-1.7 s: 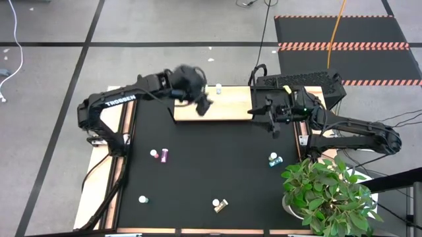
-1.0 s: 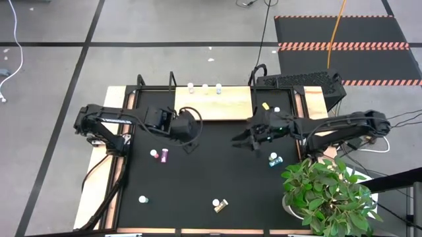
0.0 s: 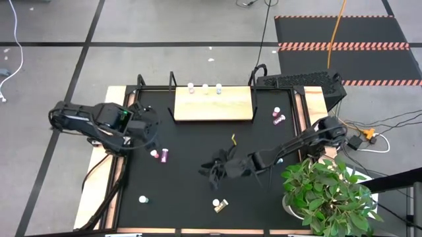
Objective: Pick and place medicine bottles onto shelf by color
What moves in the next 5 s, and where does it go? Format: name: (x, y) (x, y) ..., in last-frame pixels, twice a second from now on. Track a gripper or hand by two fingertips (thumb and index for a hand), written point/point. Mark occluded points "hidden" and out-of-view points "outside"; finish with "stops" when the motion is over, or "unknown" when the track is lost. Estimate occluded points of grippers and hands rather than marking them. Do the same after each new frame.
pink medicine bottle with white cap: (154, 153) (154, 153) (154, 153) (154, 153) hidden hidden hidden (191, 138) (224, 106) (238, 76) (236, 82)
robot's left gripper: (156, 122)/(159, 129) (145, 133)/(151, 137) (144, 139)/(155, 144) (149, 144)/(159, 149) (149, 149)/(158, 153) (151, 151)/(155, 153) (155, 155)/(159, 158) (186, 130)/(190, 134) (224, 95)/(228, 98) (234, 68)/(237, 72) (234, 76)/(233, 82)
robot's right gripper: (198, 171)/(201, 166) (198, 169)/(201, 166) (196, 166)/(199, 163) (196, 168)/(199, 164) (198, 170)/(200, 166) (198, 170)/(200, 166) (203, 165)/(205, 161) (231, 143)/(233, 138) (253, 135)/(256, 130) (258, 127)/(260, 124) (250, 95)/(254, 90)

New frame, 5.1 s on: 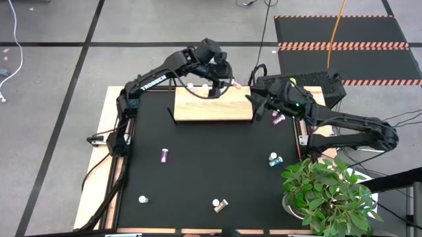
pink medicine bottle with white cap: (235, 84) (233, 89) (231, 94) (232, 97) (235, 88) (236, 88) (242, 87) (246, 85) (246, 82) (242, 78) (231, 84)
robot's left gripper: (233, 79)/(232, 85) (229, 87)/(227, 93) (230, 90)/(228, 96) (232, 93)/(230, 99) (232, 78)/(232, 84) (237, 71)/(239, 89) (234, 68)/(236, 88) (251, 83)/(251, 94) (251, 82)/(251, 88) (248, 79)/(248, 84) (225, 83)/(227, 88)
robot's right gripper: (245, 96)/(249, 89) (233, 97)/(238, 88) (231, 101)/(233, 95) (232, 104)/(232, 100) (234, 94)/(235, 90) (237, 95)/(236, 91) (245, 92)/(243, 87) (248, 92)/(246, 87) (249, 89)/(247, 85) (243, 88)/(241, 83) (241, 83)/(243, 76)

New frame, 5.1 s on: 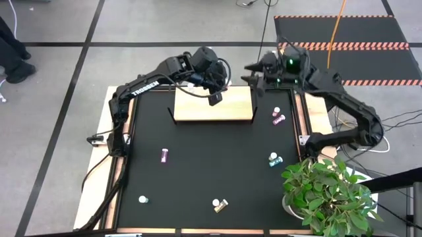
pink medicine bottle with white cap: (228, 86) (229, 96) (229, 94) (229, 94) (229, 87) (229, 79) (228, 84) (231, 88) stops
robot's left gripper: (226, 85)/(227, 89) (229, 96)/(229, 100) (231, 94)/(231, 99) (231, 94)/(231, 98) (225, 91)/(227, 101) (201, 67)/(209, 82) (195, 62)/(204, 76) stops
robot's right gripper: (241, 78)/(244, 69) (231, 91)/(231, 82) (229, 98)/(229, 89) (229, 95)/(229, 90) (230, 92)/(230, 87) (226, 81)/(227, 77) (225, 85)/(227, 81) (229, 91)/(230, 88) stops

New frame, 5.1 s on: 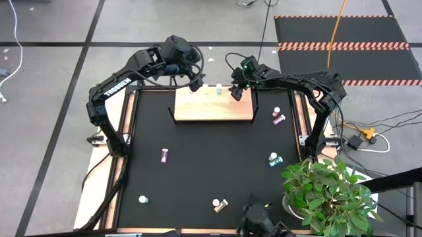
pink medicine bottle with white cap: (233, 89) (236, 92) (234, 93) hidden hidden hidden hidden (233, 58) (233, 60) (232, 63) (231, 66)
hand on the right: outside (267, 230)/(263, 218) (258, 218)/(251, 199) (258, 221)/(251, 203) (259, 223)/(252, 207) (260, 226)/(253, 211) outside outside outside outside outside
robot's left gripper: (196, 61)/(205, 75) (197, 58)/(205, 73) (196, 60)/(203, 75) (195, 59)/(201, 75) (193, 57)/(200, 73) (193, 57)/(200, 73) (190, 55)/(198, 70) (212, 58)/(216, 74) (236, 64)/(237, 79) (237, 71)/(237, 76) (237, 74)/(237, 78)
robot's right gripper: (230, 91)/(233, 86) (231, 86)/(232, 78) (233, 83)/(231, 75) (238, 95)/(235, 90) (237, 96)/(234, 91) (237, 97)/(235, 94) (233, 85)/(233, 81) (228, 63)/(228, 60) (231, 70)/(229, 66) stops

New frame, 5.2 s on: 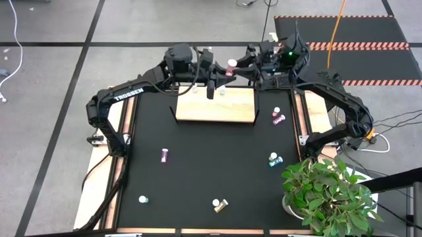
pink medicine bottle with white cap: (231, 67) (228, 80) (226, 93) (227, 96) (227, 95) (227, 94) (228, 95) (229, 96) (229, 96) (229, 95) (233, 90)
robot's left gripper: (236, 75)/(236, 79) (223, 87)/(224, 91) (224, 98)/(224, 102) (225, 98)/(226, 103) (225, 98)/(226, 103) (218, 84)/(222, 93) (201, 67)/(209, 82) (217, 67)/(224, 81) (221, 80)/(226, 93) (221, 83)/(226, 95) (224, 85)/(230, 98)
robot's right gripper: (234, 70)/(231, 65) (242, 80)/(241, 71) (232, 98)/(232, 87) (230, 100)/(230, 91) (230, 97)/(229, 92) (229, 93)/(229, 88) (232, 84)/(233, 79) (233, 99)/(234, 94) stops

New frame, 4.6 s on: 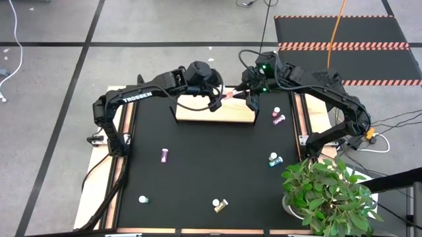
pink medicine bottle with white cap: (229, 95) (234, 88) (237, 83) (235, 86) stops
robot's left gripper: (221, 83)/(226, 95) (223, 86)/(228, 99) (206, 68)/(214, 81) (200, 70)/(207, 82) (198, 65)/(205, 76) (198, 64)/(205, 76) (198, 64)/(205, 76) (192, 67)/(200, 77) (163, 107)/(172, 111) (154, 142)/(162, 145) (157, 151)/(167, 153)
robot's right gripper: (233, 98)/(233, 93) (233, 95)/(234, 91) (233, 85)/(234, 81) (231, 88)/(232, 84) (232, 91)/(233, 87) (232, 90)/(233, 86) (232, 90)/(234, 85) (237, 80)/(240, 74) (216, 106)/(216, 99) (212, 136)/(212, 129) (207, 145)/(208, 139)

